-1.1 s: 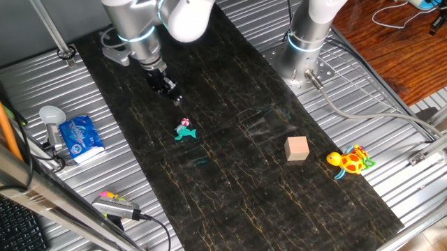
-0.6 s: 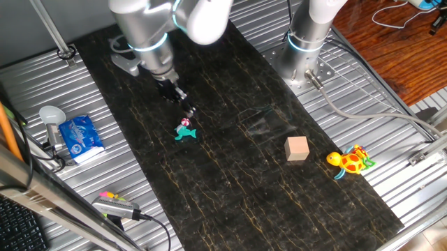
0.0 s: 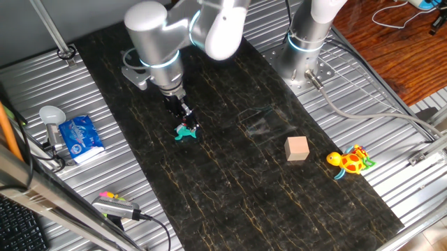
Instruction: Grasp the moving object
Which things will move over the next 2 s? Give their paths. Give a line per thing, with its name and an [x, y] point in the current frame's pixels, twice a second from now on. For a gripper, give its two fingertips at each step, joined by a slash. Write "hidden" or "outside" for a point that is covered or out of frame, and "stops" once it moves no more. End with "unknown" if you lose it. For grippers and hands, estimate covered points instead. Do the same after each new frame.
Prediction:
teal toy seal with ball: [185, 130] [185, 130] [186, 129] [186, 125] [185, 118]
gripper: [191, 131]/[176, 119] [188, 134]/[174, 123] [185, 131]/[178, 125] [185, 127]/[180, 123] [184, 120]/[178, 115]

